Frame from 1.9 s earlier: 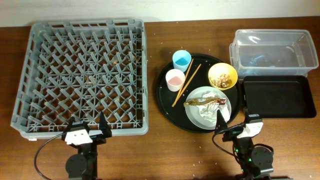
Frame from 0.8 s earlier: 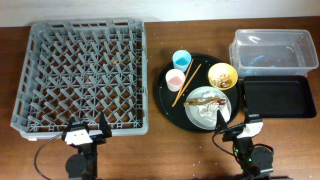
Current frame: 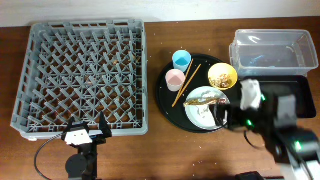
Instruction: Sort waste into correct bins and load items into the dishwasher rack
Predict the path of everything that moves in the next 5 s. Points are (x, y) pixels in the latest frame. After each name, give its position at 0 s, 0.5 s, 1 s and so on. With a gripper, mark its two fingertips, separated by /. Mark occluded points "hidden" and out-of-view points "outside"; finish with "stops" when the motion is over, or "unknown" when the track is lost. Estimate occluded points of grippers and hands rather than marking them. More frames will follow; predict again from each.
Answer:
gold foil wrapper: (205, 102) (205, 103) (208, 114) (237, 77) (257, 55) (259, 55) (259, 55) hidden (259, 55) stops
crumpled white napkin: (213, 107) (213, 109) (214, 114) (240, 79) (258, 58) (260, 57) (260, 57) hidden (260, 57) stops
yellow bowl: (222, 76) (222, 76) (222, 76) (222, 76) (222, 76) (222, 76) (224, 76) (245, 75) (265, 93) (274, 87) (278, 89)
food scraps: (221, 80) hidden hidden hidden (221, 80) (221, 80) (223, 80) (244, 78) (270, 100) (267, 107) (267, 107)
pink cup: (175, 80) (175, 80) (175, 80) (175, 80) (175, 80) (175, 80) (176, 78) (178, 75) stops
blue cup: (182, 60) (182, 60) (182, 60) (182, 60) (182, 60) (182, 60) (184, 60) (191, 59) stops
pale grey plate: (208, 108) (208, 108) (208, 108) (208, 108) (208, 108) (208, 108) (206, 109) (200, 111) stops
robot's right gripper: (212, 107)/(236, 103) (208, 102)/(228, 110) (216, 112)/(216, 112) (272, 40)/(272, 40) (247, 40)/(269, 47) (206, 74)/(217, 73) (208, 78)/(208, 78) (229, 71)/(229, 71) (262, 86)/(262, 86) (282, 81)/(282, 82) (287, 82)/(287, 82)

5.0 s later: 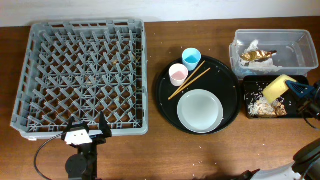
yellow bowl: (278, 89) (240, 80) (222, 80) (221, 81) (221, 80) (222, 80) (221, 78) stops
pink cup: (178, 75) (178, 75) (178, 75) (178, 75) (178, 75) (178, 75) (178, 76) (161, 76) (146, 80) (141, 92) (129, 76)
robot's left gripper: (74, 118)/(101, 112) (74, 118)/(101, 112) (74, 118)/(101, 112) (74, 118)/(101, 112) (74, 118)/(101, 112) (74, 118)/(101, 112) (74, 118)/(101, 112) (122, 66)/(133, 76) (144, 92)/(143, 82) (143, 96)/(141, 90) (130, 82)/(129, 81)
robot's right gripper: (287, 82)/(287, 82) (243, 74)/(243, 74) (209, 79)/(210, 79) (206, 82)/(211, 81) (199, 62)/(213, 62) (183, 73)/(192, 76) (186, 78)/(186, 78) (175, 63)/(175, 63) (153, 79)/(153, 79) (148, 91)/(148, 91) (160, 79)/(165, 80)

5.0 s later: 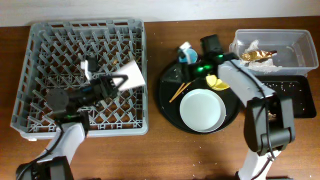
pink cup: (129, 76) (128, 88) (131, 98) (133, 100) stops
blue cup: (187, 59) (187, 59) (187, 59) (174, 62) (152, 66) (137, 69) (134, 71) (133, 76) stops
robot's left gripper: (130, 82)/(129, 81) (119, 77)/(130, 72) (121, 103)/(137, 100) (116, 68)/(141, 64) (137, 73)/(140, 68) (139, 72)/(139, 69) (126, 68)/(137, 62) (124, 76)/(139, 76) (150, 55)/(172, 60) (204, 74)/(217, 77) (207, 77)/(213, 78)
robot's right gripper: (160, 79)/(165, 80) (172, 80)/(185, 82) (176, 79)/(186, 80) (194, 65)/(194, 65) (153, 60)/(153, 60) (141, 69)/(143, 69) (181, 58)/(188, 62) (183, 68)/(192, 71) (241, 61)/(262, 72) (266, 74)/(286, 91) (266, 74)/(286, 91)

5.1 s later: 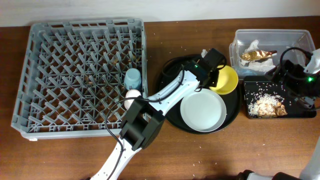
yellow bowl: (223, 80) (183, 35) (110, 26) (130, 46) (132, 48) (133, 50) (133, 50) hidden (133, 50) (133, 50) hidden
pale grey plate: (203, 110) (197, 110) (197, 110) (197, 110) (197, 110) (200, 110) (205, 110) (160, 31) (108, 24) (113, 31) (107, 39)
robot's left gripper: (209, 78)/(211, 78) (172, 34)/(172, 34) (106, 29)/(106, 29) (128, 33)/(137, 38) (174, 65)/(188, 75) (185, 91)/(190, 95) (190, 96)/(190, 97) (124, 13)/(124, 13) (86, 22)/(86, 22) (87, 19)/(100, 23) (163, 42)/(179, 55)

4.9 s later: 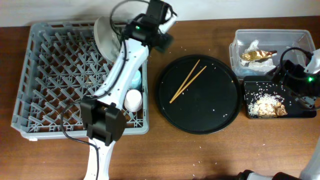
wooden chopstick: (186, 80) (186, 80) (177, 67) (135, 73) hidden hidden (118, 89) stops
wooden chopstick: (188, 84) (188, 84) (189, 86) (190, 86) (190, 86) (190, 86) (188, 81) (144, 82) (111, 87) (110, 91) (110, 91)
robot's left gripper: (145, 26)/(162, 39) (183, 71)/(193, 78) (188, 76)/(188, 76) (116, 46)/(116, 46) (109, 63)/(124, 64) (181, 82)/(191, 90) (183, 90)/(183, 90) (119, 63)/(119, 63) (102, 84)/(115, 84) (60, 60)/(97, 58) (61, 60)/(98, 58)
robot's right gripper: (267, 75)/(288, 91) (267, 75)/(288, 91) (267, 75)/(288, 91) (267, 75)/(288, 91) (267, 75)/(288, 91) (267, 75)/(288, 91) (267, 75)/(288, 91) (267, 75)/(288, 91) (267, 75)/(288, 91) (247, 78)/(272, 88) (215, 110)/(240, 101)

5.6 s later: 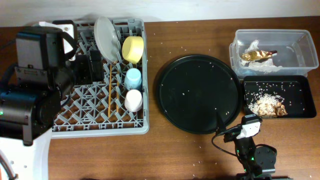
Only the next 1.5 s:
robot's left gripper: (61, 60)/(98, 58) (54, 102)/(85, 93) (76, 115)/(104, 114) (76, 115)/(104, 114)

